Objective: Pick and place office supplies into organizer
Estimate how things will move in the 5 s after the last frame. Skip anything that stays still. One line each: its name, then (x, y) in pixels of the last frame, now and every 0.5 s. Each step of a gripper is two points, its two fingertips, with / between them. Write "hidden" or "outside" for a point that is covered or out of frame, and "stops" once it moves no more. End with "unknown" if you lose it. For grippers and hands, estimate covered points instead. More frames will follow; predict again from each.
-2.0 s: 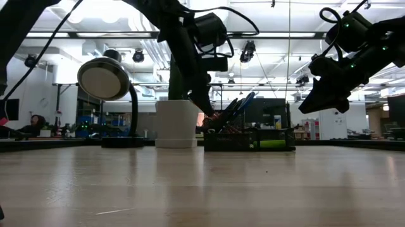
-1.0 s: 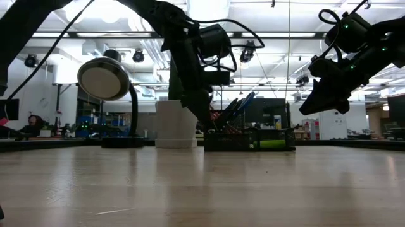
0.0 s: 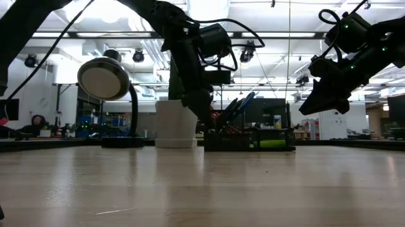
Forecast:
robot's left gripper: (213, 116)/(213, 117) (215, 110)/(216, 112) (227, 80)/(228, 81) (253, 24)/(255, 23) outside outside outside outside (0, 56)/(79, 44) (5, 93)/(74, 81) (31, 103)/(89, 91)

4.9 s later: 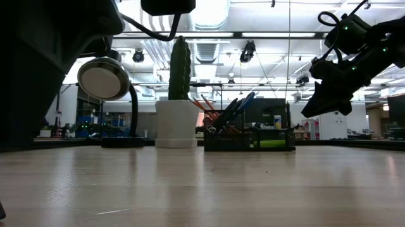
black binder clip: (1, 212) (1, 212) (1, 209) (7, 195) (55, 175) (178, 118) (263, 82) (244, 100) (233, 111) (230, 125) (229, 133)
robot's left gripper: (30, 103)/(89, 92) (35, 102)/(91, 89) (33, 99)/(86, 86) (59, 85)/(61, 84) (146, 72)/(146, 71) (255, 58)/(255, 58) (250, 65)/(250, 65) (237, 80)/(237, 80) (232, 94)/(232, 94) (233, 102)/(233, 102) (231, 109)/(231, 109)
robot's right gripper: (302, 116)/(303, 117) (302, 116)/(303, 117) (302, 116)/(303, 117) (302, 116)/(303, 117) (310, 128)/(312, 129) stops

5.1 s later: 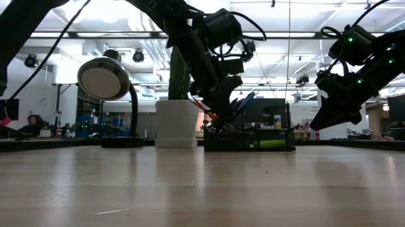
robot's left gripper: (231, 109)/(232, 109) (247, 57)/(249, 56) outside outside (127, 5)/(127, 5) (100, 26)/(100, 26) (99, 35)/(99, 35) (100, 37)/(100, 37) (102, 45)/(102, 45) stops
robot's right gripper: (310, 129)/(312, 130) (310, 129)/(312, 130) (310, 129)/(312, 130) (311, 129)/(312, 130) (310, 129)/(311, 130) (277, 61)/(277, 62) (286, 36)/(286, 36) (310, 40)/(310, 40) (313, 52)/(313, 52) (314, 51)/(314, 51) (324, 53)/(324, 53)

